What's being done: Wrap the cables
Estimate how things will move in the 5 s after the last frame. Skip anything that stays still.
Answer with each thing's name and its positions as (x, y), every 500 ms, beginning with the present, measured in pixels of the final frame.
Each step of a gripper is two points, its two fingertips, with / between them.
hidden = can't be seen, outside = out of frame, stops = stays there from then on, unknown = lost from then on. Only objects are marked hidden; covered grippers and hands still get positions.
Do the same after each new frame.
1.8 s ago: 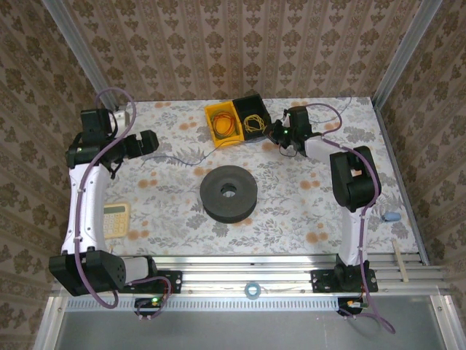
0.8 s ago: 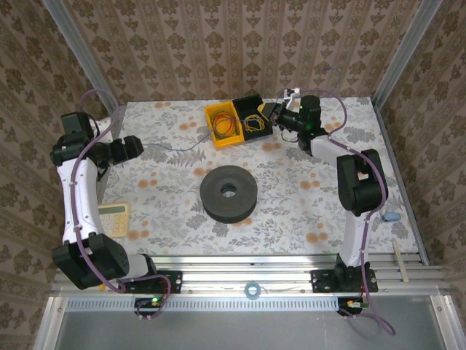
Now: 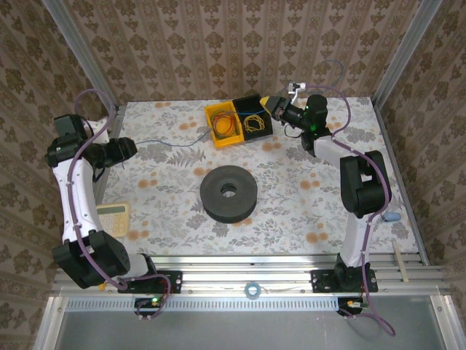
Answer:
thin blue cable: (240, 114) (237, 112) (237, 112) (237, 115) (235, 121) (232, 131) (241, 121) (258, 112) (247, 117) (234, 121) (229, 122)
robot's left gripper: (125, 154)/(135, 149) (114, 152)/(128, 147) (118, 150)/(129, 145) (126, 147)/(128, 146) (118, 133)/(118, 133) (112, 108)/(113, 107) (132, 95)/(133, 95) (131, 87)/(132, 87) stops
robot's right gripper: (262, 100)/(262, 100) (262, 99)/(262, 100) (262, 99)/(262, 99) (262, 98)/(262, 98) (262, 111)/(262, 112) (259, 129)/(259, 129) (260, 126)/(263, 129) (249, 119)/(259, 125) (236, 127)/(248, 132) (224, 143)/(236, 150) (220, 151)/(228, 155)

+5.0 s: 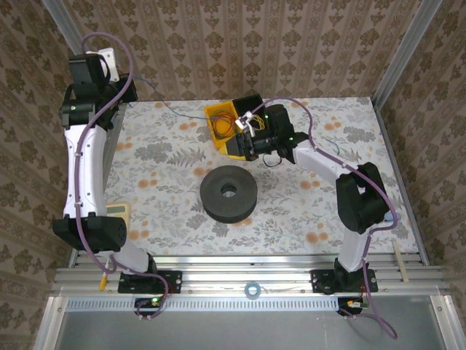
thin blue cable: (229, 122) (234, 128) (243, 127) (249, 133) (252, 138) (250, 140) (248, 141) (250, 140) (251, 137) stops
robot's left gripper: (130, 84)/(131, 83) (137, 80)/(138, 80) (143, 79)/(144, 79) (148, 88)/(150, 88) (152, 91)/(153, 91) (151, 91)/(152, 91) (144, 99)/(145, 99) (126, 129)/(150, 125) (170, 185)/(189, 183) (191, 192)/(204, 189) (204, 185)/(211, 183)
robot's right gripper: (220, 152)/(227, 156) (220, 155)/(229, 160) (211, 154)/(219, 157) (210, 128)/(218, 119) (180, 121)/(192, 110) (185, 125)/(192, 119) (192, 115)/(193, 115) (194, 113)/(195, 112) (187, 115)/(187, 114) (186, 120)/(187, 119) (187, 120)/(187, 120)

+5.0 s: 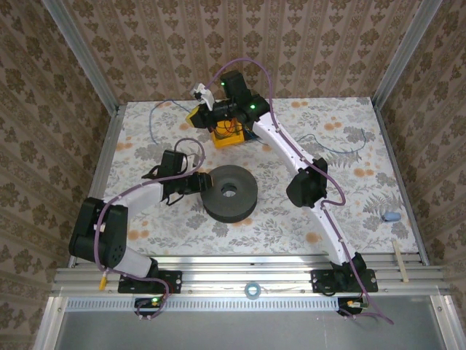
thin blue cable: (250, 136) (252, 136) (258, 134) (262, 133) (263, 132) (263, 132) (263, 135) (265, 147) (268, 154) (270, 162) (271, 166)
dark grey cable spool: (229, 193) (225, 187) (181, 181) (171, 173) (171, 172) (171, 173) (170, 179) (173, 175) (164, 154) (165, 151) (164, 148)
robot's left gripper: (204, 185)/(211, 183) (208, 178)/(209, 178) (177, 165)/(178, 165) (176, 159)/(176, 159) (174, 150)/(180, 151) (145, 139)/(162, 142) (148, 186)/(157, 186) (155, 181)/(156, 181) (149, 155)/(150, 155) (150, 151)/(151, 151) (148, 147)/(149, 147)
robot's right gripper: (187, 120)/(187, 120) (189, 119)/(189, 118) (196, 113)/(197, 112) (206, 102)/(206, 102) (207, 100)/(208, 100) (207, 99)/(208, 99) (205, 106)/(205, 106) (202, 119)/(202, 118) (204, 126)/(204, 126) (202, 137)/(202, 137) (202, 142)/(203, 142)

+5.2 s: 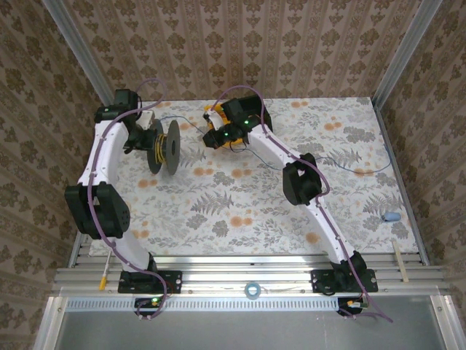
thin blue cable: (271, 167) (274, 171) (277, 174) (280, 177) (280, 176) (279, 175) (279, 175) (278, 173) (275, 168) (274, 168) (274, 171)
dark grey cable spool: (164, 147) (166, 148) (169, 148) (170, 150) (168, 156) (167, 161) (169, 161) (164, 153) (151, 132) (151, 137) (168, 160)
robot's left gripper: (148, 147)/(149, 147) (151, 148)/(152, 148) (156, 144)/(157, 144) (152, 138)/(157, 138) (145, 136)/(158, 137) (156, 140)/(162, 140) (161, 142)/(163, 142) (157, 138)/(159, 138) (135, 108)/(137, 108) (135, 113)/(136, 113) (161, 138)/(162, 139)
robot's right gripper: (204, 142)/(204, 141) (208, 145)/(209, 145) (208, 146)/(209, 146) (209, 147)/(210, 146) (209, 146)/(210, 146) (208, 144)/(209, 144) (209, 145)/(209, 145) (210, 138)/(210, 138) (203, 129)/(204, 129) (205, 128)/(206, 128) (209, 119)/(210, 119)

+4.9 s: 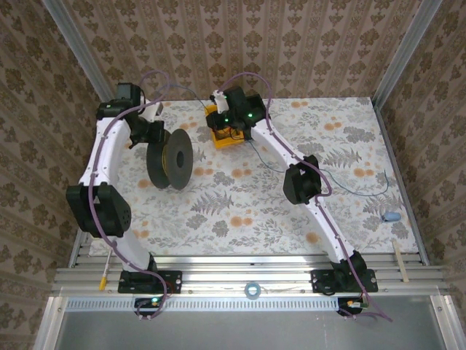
thin blue cable: (272, 169) (280, 176) (282, 179) (279, 182) (277, 183) (277, 180) (277, 181) (277, 182) (277, 182) (276, 180) (259, 158)
dark grey cable spool: (170, 159) (164, 161) (163, 152) (164, 146) (163, 142) (164, 143) (163, 146) (162, 152) (161, 156) (163, 152) (154, 122)
robot's left gripper: (160, 138)/(162, 138) (156, 142)/(157, 142) (154, 132)/(155, 132) (155, 128)/(156, 128) (152, 123)/(156, 123) (143, 116)/(157, 116) (127, 119)/(146, 118) (137, 132)/(153, 131) (152, 143)/(158, 142) (154, 138)/(156, 138) (144, 106)/(146, 107)
robot's right gripper: (208, 120)/(209, 120) (219, 129)/(219, 128) (221, 132)/(222, 131) (215, 140)/(215, 140) (214, 143)/(215, 142) (214, 137)/(214, 137) (213, 142)/(214, 141) (214, 142)/(215, 142) (213, 143)/(213, 142) (212, 143)/(212, 143) (203, 136)/(217, 126)

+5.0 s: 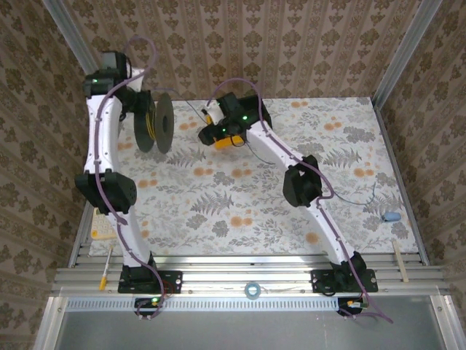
thin blue cable: (259, 158) (253, 151) (248, 143) (248, 126) (244, 140) (255, 144) (265, 148) (267, 145) (252, 131) (240, 123) (252, 127)
dark grey cable spool: (154, 122) (152, 116) (150, 109) (153, 110) (151, 98) (166, 105) (180, 112) (186, 128) (182, 134) stops
robot's left gripper: (144, 107)/(146, 107) (139, 100)/(141, 100) (137, 93)/(138, 93) (138, 94)/(139, 94) (133, 83)/(134, 83) (139, 82)/(140, 81) (168, 93)/(169, 92) (179, 110)/(180, 111) (175, 114)/(176, 115) stops
robot's right gripper: (203, 136)/(217, 126) (208, 118)/(223, 106) (223, 132)/(227, 127) (230, 111)/(231, 110) (231, 134)/(231, 133) (223, 161)/(224, 161) (206, 150)/(207, 149) (210, 136)/(210, 135) (212, 123)/(212, 122) (211, 126)/(221, 111) (222, 130)/(235, 111)

